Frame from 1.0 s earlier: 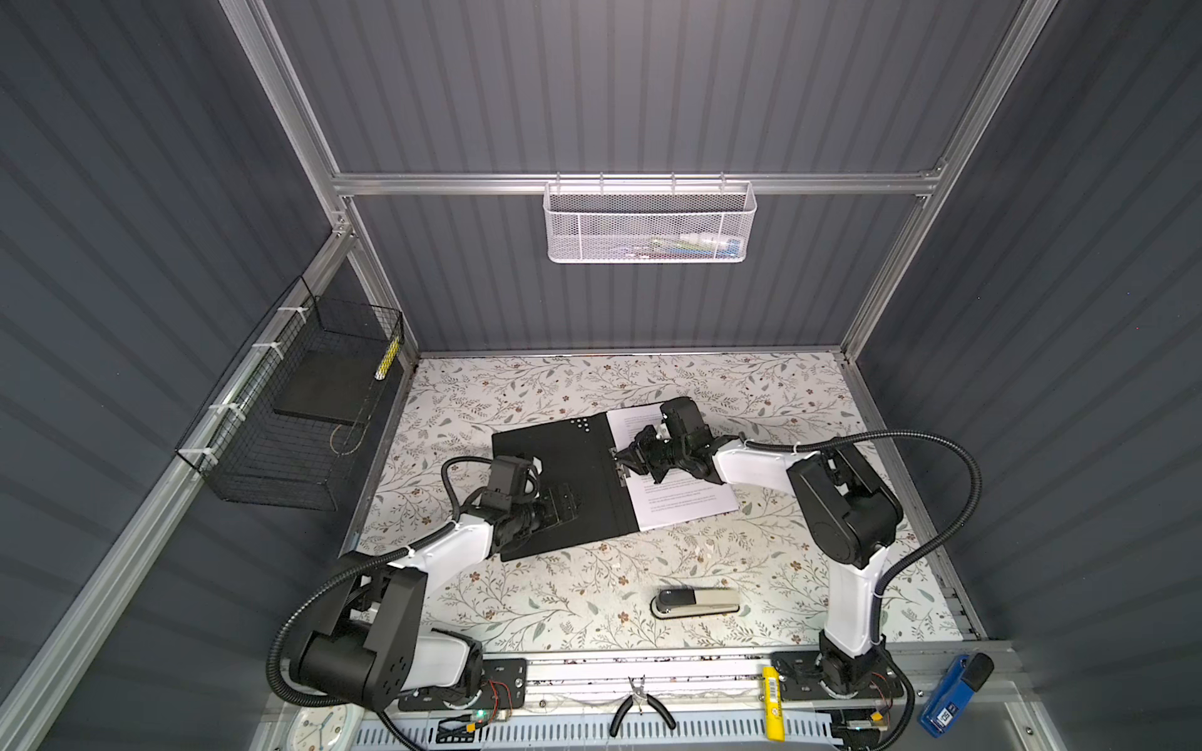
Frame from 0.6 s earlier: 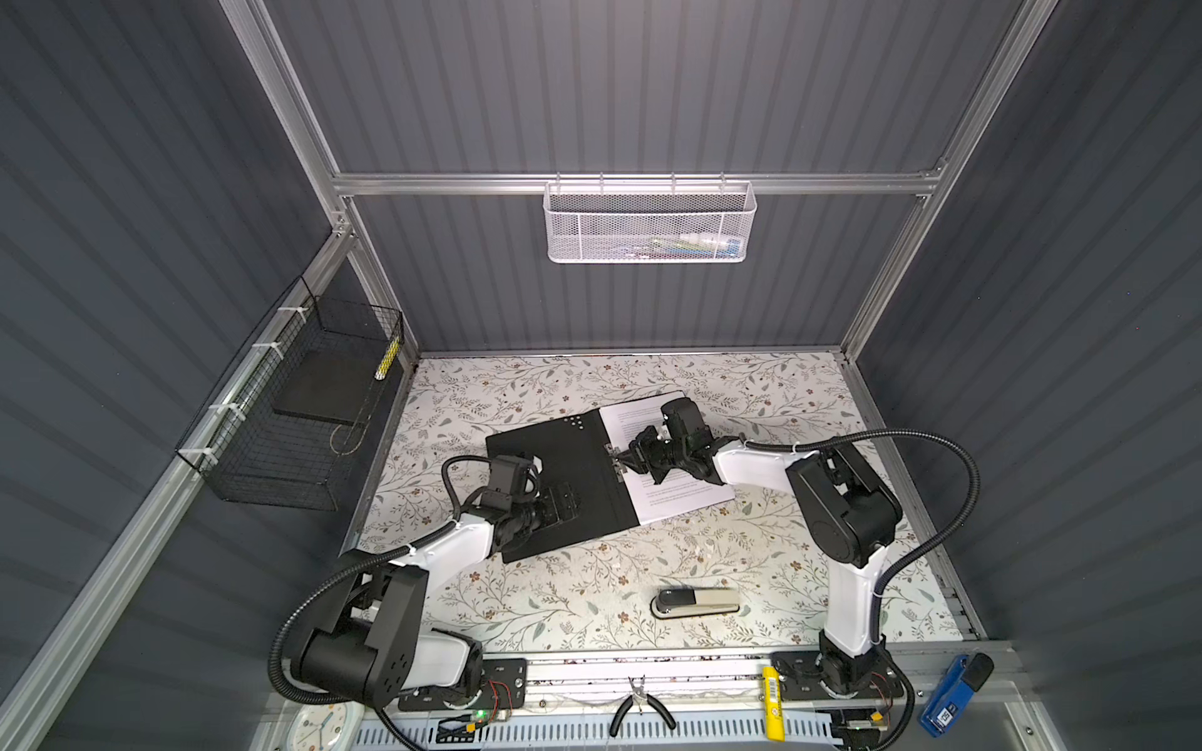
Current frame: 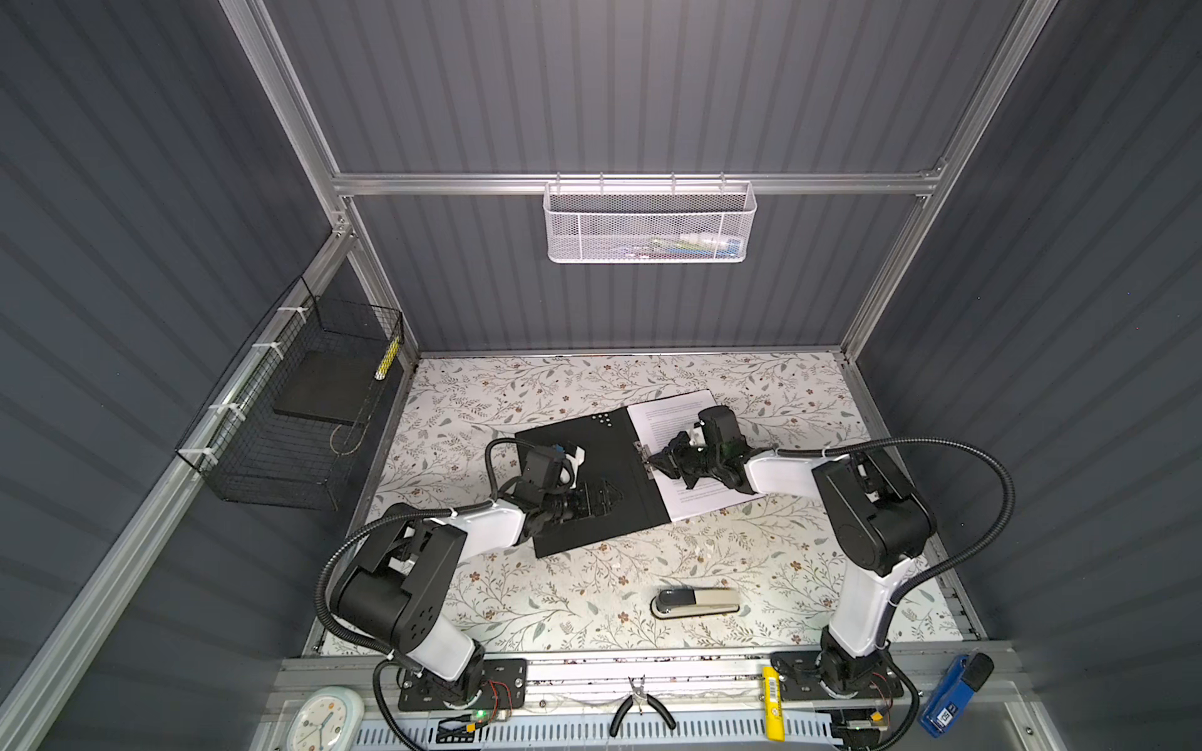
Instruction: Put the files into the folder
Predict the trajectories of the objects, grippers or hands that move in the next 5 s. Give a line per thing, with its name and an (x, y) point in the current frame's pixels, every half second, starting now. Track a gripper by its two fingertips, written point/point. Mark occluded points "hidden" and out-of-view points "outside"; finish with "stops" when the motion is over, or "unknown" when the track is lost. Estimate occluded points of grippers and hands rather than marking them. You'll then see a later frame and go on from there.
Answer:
black folder: (637, 466) (650, 470) (658, 469) stops
white printed paper sheets: (691, 452) (707, 466) (715, 468) (718, 464) (721, 457) stops
robot's left gripper: (587, 506)/(621, 498) (589, 501)/(622, 488) (590, 497)/(623, 483) (593, 493)/(625, 478) (611, 499)/(644, 486) (616, 497)/(649, 484) (617, 496)/(649, 483) (617, 495)/(650, 482) (602, 500)/(639, 491) (537, 477)/(573, 460) (536, 502)/(570, 482)
robot's right gripper: (648, 460)/(648, 462) (667, 472)/(667, 473) (670, 479)/(670, 480) (674, 475)/(675, 476) (681, 469)/(682, 469) (684, 469)/(685, 470) (685, 470)/(686, 471) (682, 469)/(683, 469) (669, 481)/(676, 485) (705, 445)/(738, 462) (755, 454)/(784, 483)

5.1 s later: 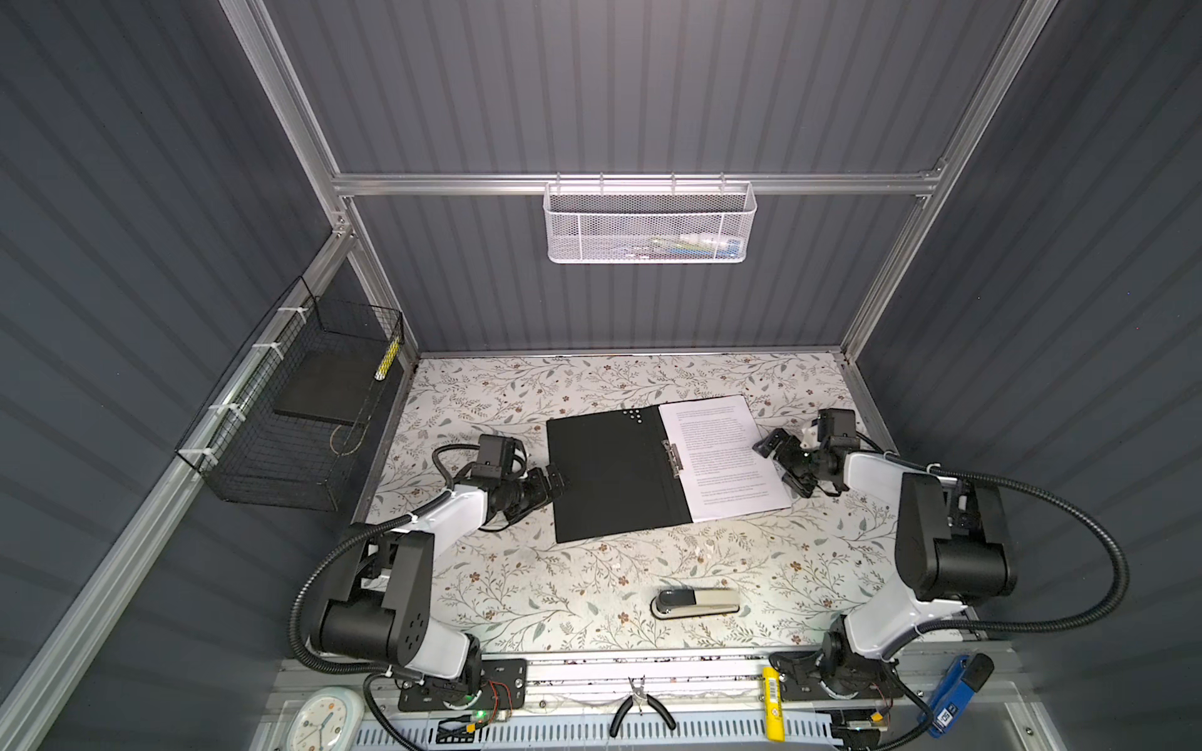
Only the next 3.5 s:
black folder: (665, 467) (657, 464) (655, 447) (661, 444) stops
robot's left gripper: (537, 504)/(571, 484) (545, 498)/(578, 479) (547, 464)/(579, 445) (635, 427)/(667, 422) (702, 481)/(735, 478) (640, 407)/(676, 407) (465, 460)/(511, 447) (449, 475)/(494, 465)
robot's right gripper: (754, 447)/(782, 477) (746, 442)/(769, 473) (739, 434)/(762, 462) (699, 446)/(724, 471) (758, 435)/(779, 468) (775, 431)/(801, 461) (805, 452)/(848, 474) (795, 447)/(840, 459)

